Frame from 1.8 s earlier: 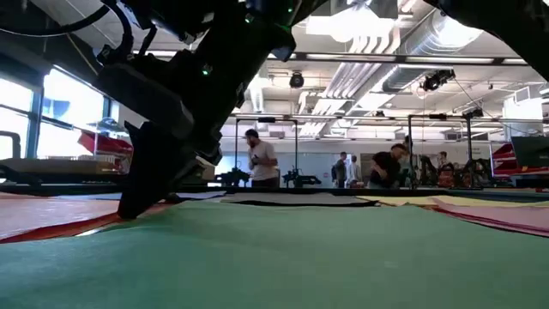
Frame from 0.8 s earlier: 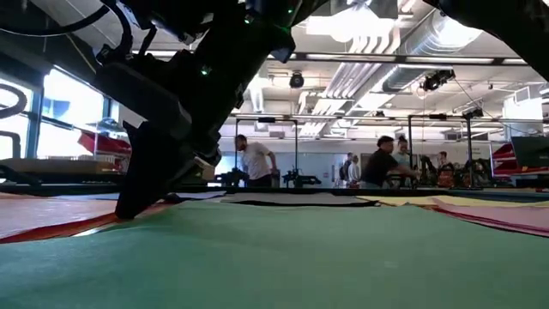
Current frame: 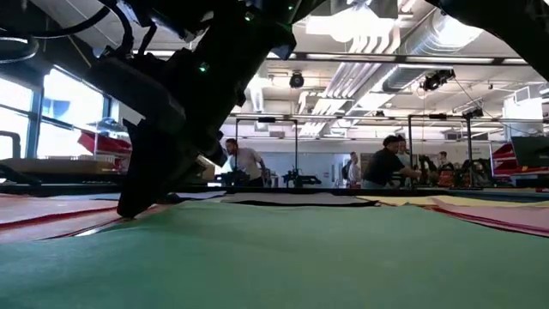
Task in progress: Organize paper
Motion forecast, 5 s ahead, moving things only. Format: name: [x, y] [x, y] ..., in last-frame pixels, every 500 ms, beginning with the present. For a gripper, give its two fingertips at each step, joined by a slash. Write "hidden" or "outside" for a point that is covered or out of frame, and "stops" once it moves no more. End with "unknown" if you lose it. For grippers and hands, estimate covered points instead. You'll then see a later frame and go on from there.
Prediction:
right gripper: [123, 217]/[129, 216] [109, 223]/[116, 221] [86, 226]/[93, 224] [52, 227]/[61, 225] [73, 219]/[80, 218] [61, 221]/[69, 219] [73, 198]/[79, 197] [50, 198]/[57, 196] [47, 222]/[54, 220] [86, 210]/[92, 209] [121, 194]/[127, 193]

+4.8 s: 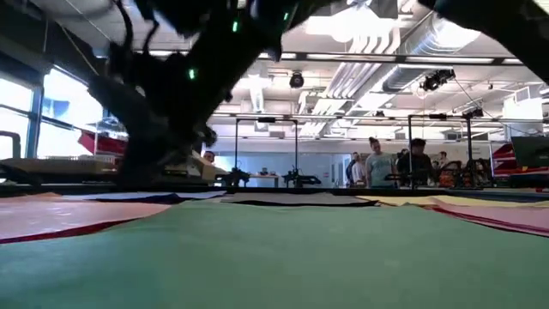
right gripper: [121, 189]/[127, 188] [120, 203]/[126, 202] [90, 203]/[96, 201] [144, 195]/[149, 194] [138, 214]/[143, 213] [142, 209]/[148, 208] [161, 198]/[166, 197] [142, 200]/[148, 199] [124, 202]/[130, 200] [125, 204]/[131, 203] [136, 185]/[142, 184]

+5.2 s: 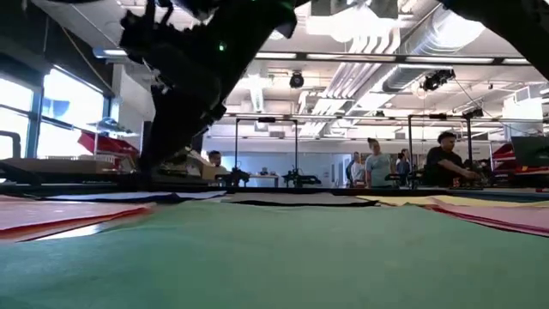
right gripper: [140, 172]/[145, 170] [80, 213]/[88, 211] [27, 237]/[32, 235] [0, 236]/[0, 233] [0, 239]/[3, 237] [0, 244]/[6, 242] [0, 244]/[4, 242] [0, 244]/[6, 241] [8, 186]/[15, 184] [62, 132]/[69, 130] [132, 189]/[138, 188]

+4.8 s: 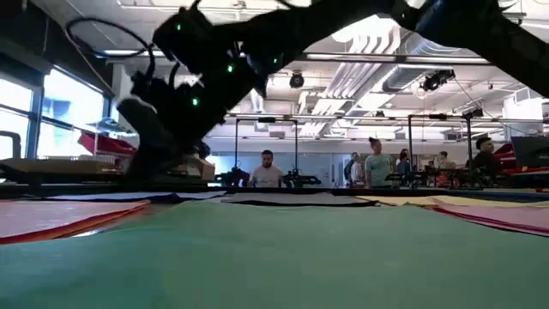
right gripper: [128, 181]/[134, 179] [138, 201]/[144, 200] [138, 202]/[144, 201] [138, 202]/[144, 201] [138, 202]/[144, 201] [139, 202]/[145, 201] [147, 201]/[153, 200] [162, 200]/[167, 199] [135, 210]/[141, 209] [96, 228]/[104, 227] [84, 236]/[93, 234]

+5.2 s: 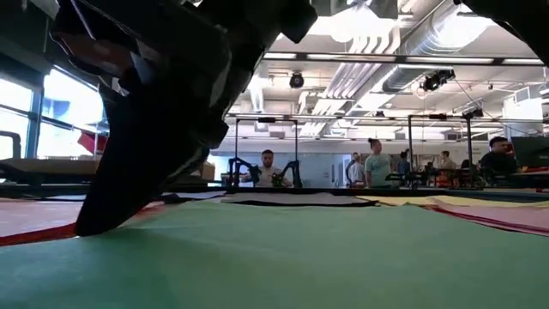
green paper stack: [280, 257] [280, 257] [280, 257] [280, 257] [267, 255] [268, 255] [273, 256] [278, 257] [283, 257] stops
right gripper: [81, 236]/[89, 234] [140, 164]/[146, 162] [208, 111]/[212, 110] [296, 166]/[303, 166] [271, 226]/[279, 225] [272, 235]/[280, 236] [285, 233]/[293, 234] [321, 215]/[328, 216] [420, 149]/[426, 148] outside outside

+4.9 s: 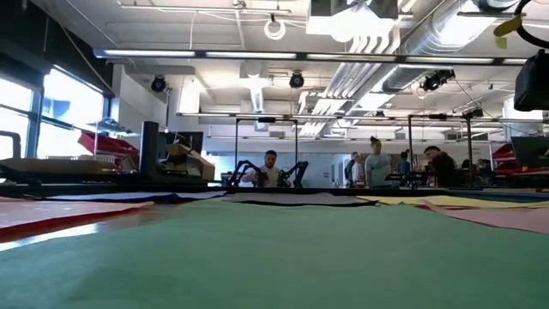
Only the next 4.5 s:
right gripper: outside outside outside [454, 129]/[449, 120] [377, 213]/[370, 206] [384, 164]/[378, 158] [425, 69]/[419, 63] [469, 70]/[466, 65] [467, 57]/[465, 53] [465, 45]/[463, 40]
left gripper: outside outside outside outside outside outside outside [108, 14]/[109, 7] [131, 33]/[132, 27] [154, 53]/[155, 47]

